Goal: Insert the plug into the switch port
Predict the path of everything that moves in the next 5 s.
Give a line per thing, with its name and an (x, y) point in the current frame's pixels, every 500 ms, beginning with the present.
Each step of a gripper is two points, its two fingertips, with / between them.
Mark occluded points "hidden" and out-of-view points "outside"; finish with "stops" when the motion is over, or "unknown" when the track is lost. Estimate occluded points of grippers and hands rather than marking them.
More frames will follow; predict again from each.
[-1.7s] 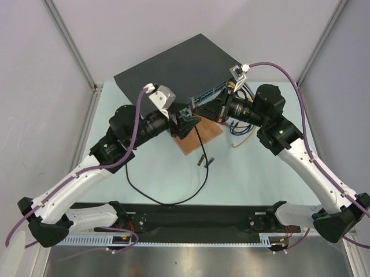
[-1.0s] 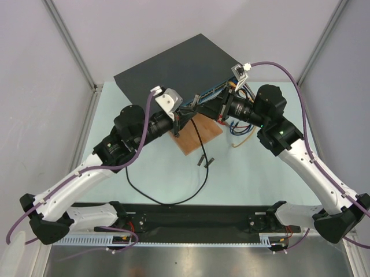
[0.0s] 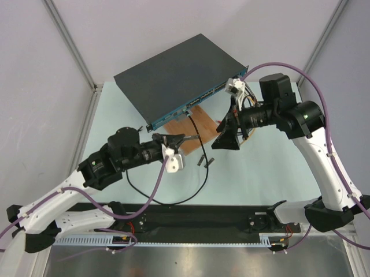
small silver transceiver plug: (192, 137) (192, 145) (192, 146) (190, 145) (214, 116) (216, 109) (209, 109) (202, 109) (198, 110) stops
robot's left gripper: (185, 137)/(185, 137) (186, 142)/(186, 142) (187, 142)/(187, 142) (186, 135)/(187, 148) (144, 101)/(163, 120) (129, 117)/(137, 110) (135, 115)/(138, 105) (142, 112)/(144, 104) stops
robot's right gripper: (212, 146)/(216, 130) (201, 156)/(205, 141) (196, 150)/(199, 141) (197, 147)/(197, 146) (219, 121)/(219, 121) (222, 114)/(223, 114) (215, 112)/(215, 111) (204, 115)/(205, 115) (203, 114)/(203, 114) (202, 112)/(203, 111) (201, 111)/(202, 111)

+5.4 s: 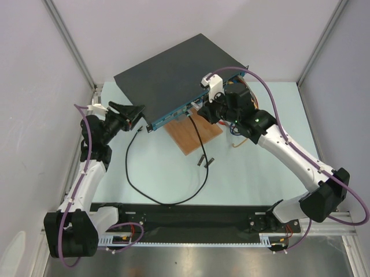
small silver transceiver plug: (196, 106) (196, 106) (196, 106) (195, 106) (194, 105) (193, 104) (193, 104) (193, 104) (191, 103) stops
robot's right gripper: (200, 111)/(200, 111) (199, 112)/(200, 111) (198, 109)/(199, 109) (196, 108)/(197, 108) (195, 107)/(195, 106) (190, 110)/(197, 104) (200, 114)/(206, 108) (198, 110)/(199, 108) (195, 107)/(197, 106) (194, 106)/(195, 106) (193, 106)/(194, 105)

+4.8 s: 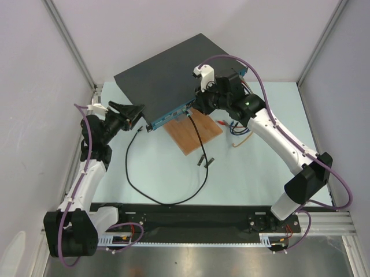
small silver transceiver plug: (209, 163) (209, 163) (209, 163) (209, 163) (209, 163) (209, 163) (207, 165) (212, 165) (220, 162) (217, 149) (207, 153)
robot's left gripper: (143, 112)/(144, 106) (143, 112)/(145, 106) (139, 113)/(143, 105) (129, 108)/(134, 99) (129, 108)/(134, 99) (130, 108)/(135, 100) (131, 109)/(135, 100) (130, 108)/(135, 99) (125, 100)/(132, 94) (135, 87)/(149, 104) (185, 140)/(182, 166)
robot's right gripper: (193, 106)/(194, 105) (195, 108)/(200, 104) (216, 134)/(222, 128) (217, 160)/(225, 150) (213, 166)/(218, 154) (212, 169)/(214, 156) (211, 168)/(211, 160) (216, 166)/(216, 165) (225, 164)/(226, 163) (225, 148)/(226, 146) (210, 163)/(210, 162)

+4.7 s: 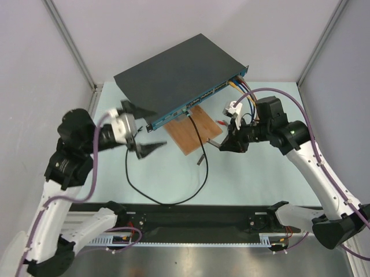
small silver transceiver plug: (214, 143) (203, 157) (200, 164) (199, 161) (204, 147) (205, 150) (207, 155) (207, 155) (206, 155) (205, 147) (210, 125)
robot's left gripper: (159, 113)/(167, 140) (194, 146)/(188, 170) (201, 156)/(197, 167) (198, 161)/(198, 161) (202, 148)/(202, 149) (203, 155)/(203, 155) (203, 159)/(203, 159) (203, 157)/(203, 157) (203, 157)/(203, 157) (189, 124)/(195, 128) (117, 105)/(128, 101)
robot's right gripper: (220, 147)/(221, 146) (208, 165)/(208, 164) (204, 168)/(204, 167) (207, 156)/(211, 144) (221, 149)/(229, 127) (213, 162)/(213, 139) (210, 157)/(210, 146) (209, 159)/(208, 150) (208, 154)/(208, 152) (211, 150)/(211, 150) (218, 129)/(218, 129)

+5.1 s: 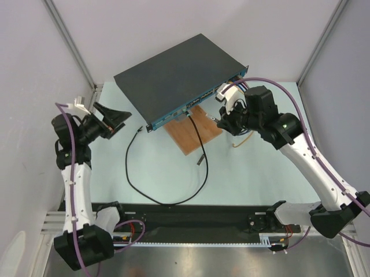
small silver transceiver plug: (212, 118) (207, 111) (201, 106) stops
robot's left gripper: (124, 123)/(130, 113) (133, 118)/(136, 110) (145, 114)/(147, 108) stops
robot's right gripper: (220, 123)/(220, 123) (215, 117)/(215, 117) (208, 111)/(208, 111) stops

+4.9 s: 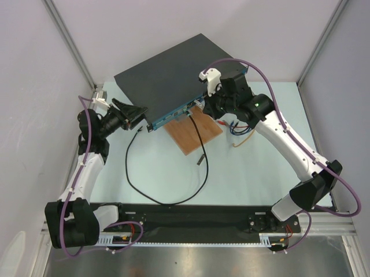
small silver transceiver plug: (199, 104) (199, 103) (198, 103) (196, 102) (195, 101) stops
robot's right gripper: (206, 110)/(206, 110) (205, 107)/(205, 106) (203, 108)/(203, 108) (200, 105)/(200, 105) (196, 104)/(199, 102) (203, 103)/(205, 101) (201, 107)/(203, 105) (199, 104)/(200, 103) (198, 104)/(199, 103) (198, 103)/(198, 103) (208, 104)/(210, 102)

